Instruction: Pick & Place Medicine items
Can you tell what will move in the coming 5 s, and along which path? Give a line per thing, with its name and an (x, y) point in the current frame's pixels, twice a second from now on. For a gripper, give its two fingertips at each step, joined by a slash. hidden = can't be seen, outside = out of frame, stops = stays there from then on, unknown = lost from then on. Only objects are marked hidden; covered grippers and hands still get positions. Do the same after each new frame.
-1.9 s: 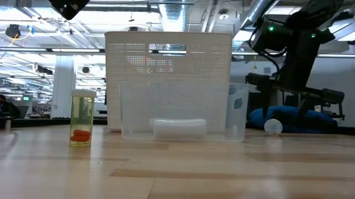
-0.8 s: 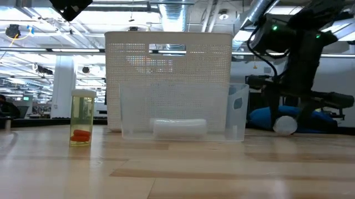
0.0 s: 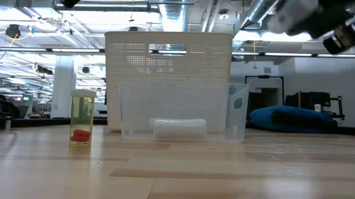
robot's right gripper: (274, 17)/(287, 33) outside outside outside outside outside outside outside outside outside outside

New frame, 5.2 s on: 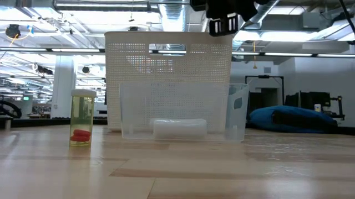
robot's right gripper: outside outside outside outside outside/(215, 1) outside/(214, 1) outside outside/(211, 0) outside/(210, 1) outside/(212, 3) outside/(212, 4)

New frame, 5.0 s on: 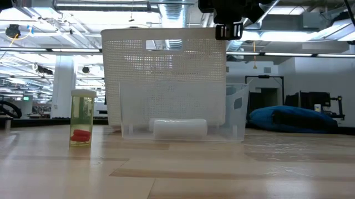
robot's left gripper: outside outside outside outside outside outside outside outside (80, 51)/(53, 27) (68, 67)/(38, 36) (92, 88)/(83, 73)
robot's right gripper: outside/(212, 4) outside/(212, 4) outside/(212, 4) outside/(212, 3) outside/(212, 2) outside/(213, 2) outside/(214, 1) outside outside outside/(254, 1) outside/(267, 13)

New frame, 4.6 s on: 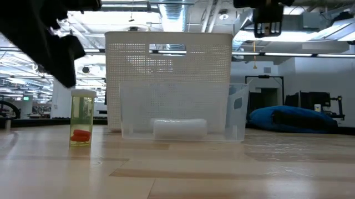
yellow pill bottle with red pills: (82, 118) (85, 118) (86, 118) (86, 118) (54, 80) (14, 33) hidden hidden hidden hidden hidden
robot's left gripper: (70, 83)/(44, 59) (92, 90)/(84, 77) (91, 94)/(82, 81) (94, 104)/(86, 96) (95, 103)/(93, 99) (46, 58)/(38, 45) outside outside outside outside (130, 7)/outside
robot's right gripper: outside/(259, 6) outside/(267, 15) outside/(266, 19) outside/(266, 19) outside/(265, 19) outside/(262, 18) outside/(251, 15) outside/(241, 21) outside/(240, 20) outside/(236, 15) outside

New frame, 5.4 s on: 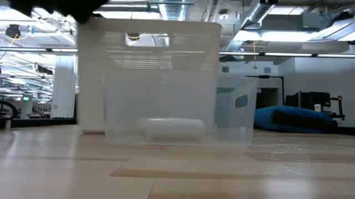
beige perforated basket: (148, 76) (143, 75) (137, 74) (137, 74) (147, 78) (151, 80) stops
robot's left gripper: (113, 2)/(112, 1) outside outside (66, 47)/(66, 47) (95, 65)/(95, 65) (99, 62)/(99, 62) (92, 54)/(92, 54) (76, 51)/(76, 51) (82, 63)/(82, 63) stops

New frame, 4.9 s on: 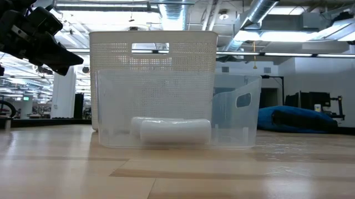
robot's right gripper: outside outside (281, 15)/(275, 31) (277, 39)/(272, 51) (274, 52)/(269, 61) stops

